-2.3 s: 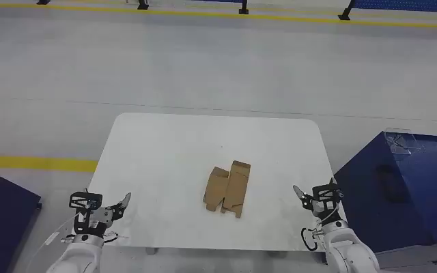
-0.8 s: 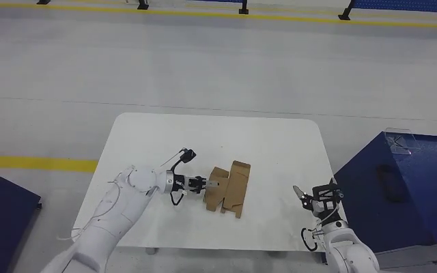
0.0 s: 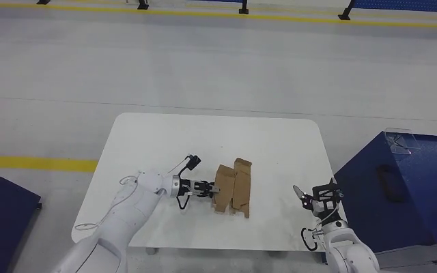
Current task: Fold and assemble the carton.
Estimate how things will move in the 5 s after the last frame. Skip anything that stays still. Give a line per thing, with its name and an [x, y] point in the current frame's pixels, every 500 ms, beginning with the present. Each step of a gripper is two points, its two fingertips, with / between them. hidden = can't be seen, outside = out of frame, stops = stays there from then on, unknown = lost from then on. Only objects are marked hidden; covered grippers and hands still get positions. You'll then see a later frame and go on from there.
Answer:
brown cardboard carton: [233, 189] [220, 189] [207, 188] [201, 188] [199, 188] [205, 194] [208, 201] [210, 205] [211, 202] [216, 192] [222, 189]
robot's left gripper: [220, 190]/[221, 190] [219, 175]/[219, 175] [179, 199]/[179, 200] [179, 199]/[179, 199] [175, 198]/[175, 198] [182, 207]/[182, 207] [186, 210]/[186, 210] [187, 214]/[186, 214] [188, 215]/[188, 215] [163, 193]/[150, 199] [151, 190]/[129, 198]
robot's right gripper: [291, 187]/[331, 179] [291, 187]/[331, 179] [291, 187]/[331, 179] [292, 184]/[318, 178] [262, 201]/[262, 201] [240, 202]/[240, 202] [226, 203]/[228, 201] [231, 205]/[234, 200] [223, 202]/[225, 199] [236, 187]/[236, 187] [242, 178]/[242, 177]

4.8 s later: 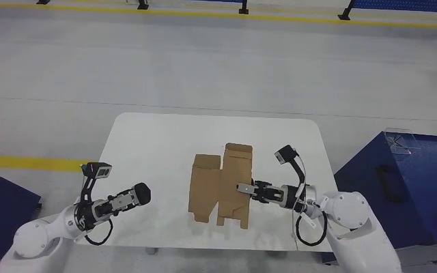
brown cardboard carton: [221, 186] [224, 192] [236, 185] [238, 172] [241, 172] [245, 168] [246, 168] [258, 152] [268, 161] [245, 175] [245, 190]
robot's right gripper: [236, 187]/[236, 186] [251, 205]/[250, 204] [274, 169]/[273, 170] [234, 194]/[234, 195] [253, 172]/[252, 173] [263, 186]/[262, 185] [263, 198]/[263, 197] [265, 164]/[266, 163] [272, 171]/[272, 169] [265, 166]/[265, 166] [257, 201]/[257, 202]

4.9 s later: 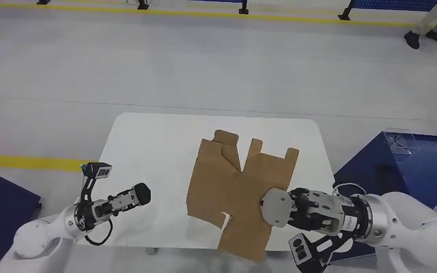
brown cardboard carton: [240, 192] [267, 182] [234, 171] [220, 176] [241, 155] [265, 136] [236, 166] [225, 193] [221, 197] [208, 210] [208, 216]
robot's left gripper: [151, 190]/[129, 198] [151, 190]/[129, 198] [151, 190]/[129, 198] [151, 190]/[129, 198] [151, 190]/[129, 198] [151, 190]/[129, 198] [151, 190]/[129, 198] [151, 190]/[129, 198] [162, 196]/[140, 196] [195, 219]/[191, 219] [197, 212]/[197, 212]
robot's right gripper: [258, 201]/[258, 201] [288, 176]/[289, 175] [246, 190]/[246, 189] [241, 190]/[240, 189] [270, 154]/[269, 155] [277, 149]/[277, 149] [243, 183]/[242, 183] [242, 191]/[241, 191] [238, 195]/[238, 195] [223, 211]/[223, 211] [227, 213]/[226, 213]

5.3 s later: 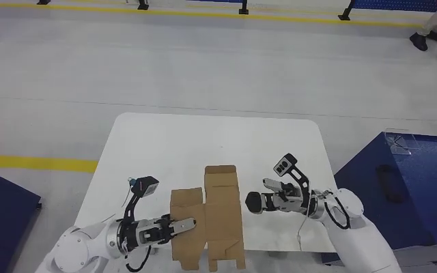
brown cardboard carton: [208, 219] [213, 227] [219, 223] [230, 204] [240, 199] [243, 202] [243, 203] [242, 203] [249, 189] [251, 179] [248, 184]
robot's left gripper: [197, 221]/[196, 221] [205, 232]/[205, 232] [207, 233]/[207, 234] [197, 209]/[191, 231] [194, 190]/[217, 245] [228, 221]/outside [236, 218]/outside [228, 213]/outside [204, 205]/[224, 260] [179, 179]/[215, 231] [171, 196]/[222, 226]
robot's right gripper: [266, 180]/[246, 202] [248, 183]/[233, 201] [229, 193]/[229, 193] [248, 174]/[248, 174] [249, 176]/[249, 176] [248, 174]/[248, 174] [236, 184]/[236, 184] [235, 184]/[234, 184] [259, 157]/[259, 157] [262, 146]/[262, 146] [248, 153]/[248, 154]

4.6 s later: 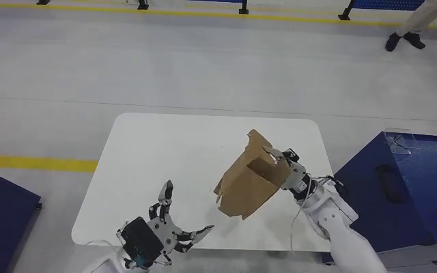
brown cardboard carton: [251, 177] [247, 186] [244, 194] [242, 194] [243, 196] [238, 191] [232, 184] [227, 194] [234, 206] [242, 198] [249, 202]
robot's left gripper: [173, 181]/[214, 229] [172, 195]/[224, 224] [184, 188]/[235, 221] [196, 187]/[232, 211] [206, 190]/[229, 205] [214, 192]/[215, 193] [211, 193]/[212, 193] [204, 176]/[205, 176] [217, 187]/[218, 187] [218, 191]/[218, 190] [226, 198]/[226, 197]
robot's right gripper: [261, 145]/[260, 145] [246, 155]/[245, 156] [239, 165]/[239, 165] [241, 164]/[240, 165] [240, 164]/[240, 164] [237, 166]/[237, 166] [256, 149]/[228, 186] [326, 126]/[283, 167] [347, 143]/[292, 171] [339, 162]/[295, 179] [333, 163]/[292, 182]

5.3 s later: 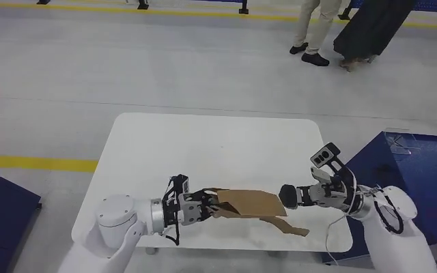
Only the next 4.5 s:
brown cardboard carton: [253, 207] [254, 205] [255, 204] [256, 203] [257, 201] [260, 203] [262, 207] [258, 212] [255, 215] [268, 201]
robot's left gripper: [228, 201]/[228, 201] [231, 205]/[231, 204] [233, 206]/[233, 206] [234, 204]/[234, 204] [227, 219]/[231, 185] [206, 198]/[205, 164] [225, 211]/[234, 213] [229, 211]/[247, 205] [234, 211]/[251, 211] [230, 202]/[246, 197]
robot's right gripper: [314, 169]/[279, 196] [291, 173]/[260, 206] [269, 177]/[257, 194] [259, 191]/[259, 192] [259, 191]/[259, 192] [267, 190]/[267, 190] [260, 208]/[260, 209] [258, 210]/[258, 210] [251, 214]/[251, 214] [271, 195]/[271, 195]

